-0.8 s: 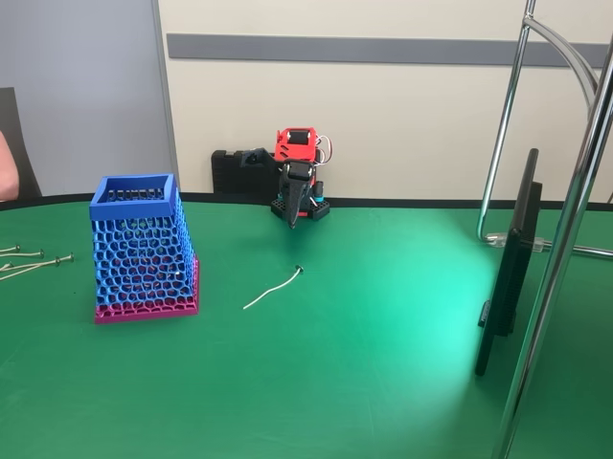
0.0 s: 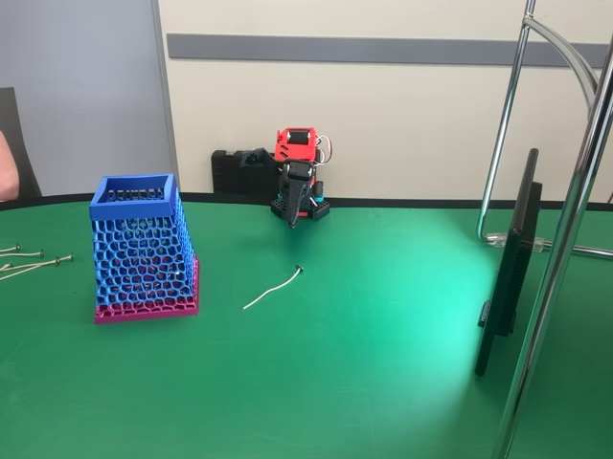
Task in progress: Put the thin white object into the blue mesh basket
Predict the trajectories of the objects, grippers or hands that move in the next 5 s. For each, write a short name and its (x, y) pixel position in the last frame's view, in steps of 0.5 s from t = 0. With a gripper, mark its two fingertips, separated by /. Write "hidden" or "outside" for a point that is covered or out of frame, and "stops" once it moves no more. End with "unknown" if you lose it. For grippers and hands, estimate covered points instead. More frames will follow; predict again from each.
black robot gripper: (292, 228)/(293, 226) (292, 228)/(293, 226) (292, 228)/(293, 226) (292, 228)/(293, 226) (292, 229)/(292, 227) (288, 229)/(288, 227) (278, 221)/(279, 219) (271, 227)/(273, 225) (280, 248)/(287, 250) (290, 259)/(301, 264) (292, 265)/(304, 269)

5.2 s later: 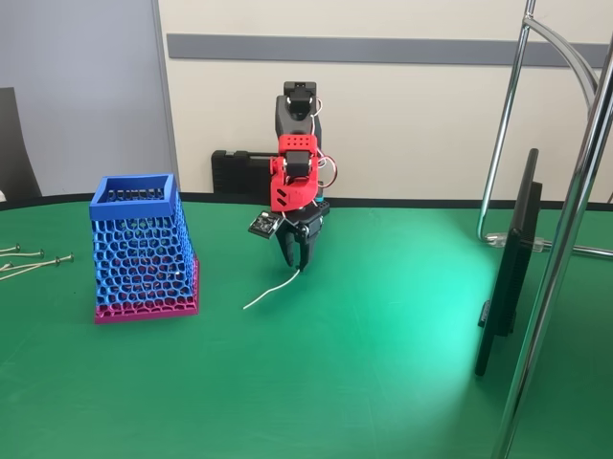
thin white wick with metal tab: (273, 289) (272, 289) (265, 286) (240, 257) (190, 188) (159, 153) (157, 169) (146, 183) (149, 269) stops
black robot gripper: (290, 266)/(302, 271) (290, 273)/(299, 275) (289, 270)/(295, 272) (272, 247)/(274, 247) (230, 192)/(229, 190) (196, 159)/(192, 155) (173, 159)/(168, 153) (148, 154)/(137, 144) (158, 138)/(144, 118) (229, 165)/(222, 148) (275, 212)/(274, 206)

